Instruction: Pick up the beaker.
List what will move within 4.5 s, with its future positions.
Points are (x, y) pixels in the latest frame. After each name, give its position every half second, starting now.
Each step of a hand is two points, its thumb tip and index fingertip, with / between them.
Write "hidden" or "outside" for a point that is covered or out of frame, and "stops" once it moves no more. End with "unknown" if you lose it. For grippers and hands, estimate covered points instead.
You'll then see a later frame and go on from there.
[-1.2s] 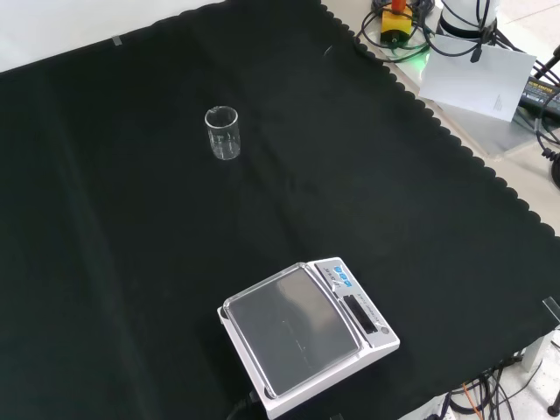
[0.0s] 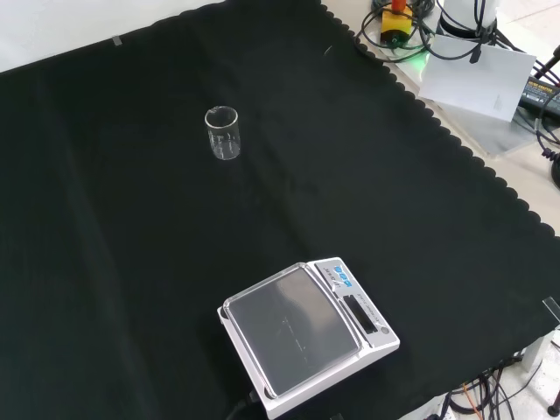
white five-fingered robot hand: outside (250, 51)/(167, 24) (244, 54)/(163, 28) (245, 74)/(166, 55) (255, 104)/(178, 93) (256, 121)/(183, 115) (252, 131)/(181, 128) (249, 138)/(184, 134) (248, 142)/(190, 135) (246, 145)/(196, 136)

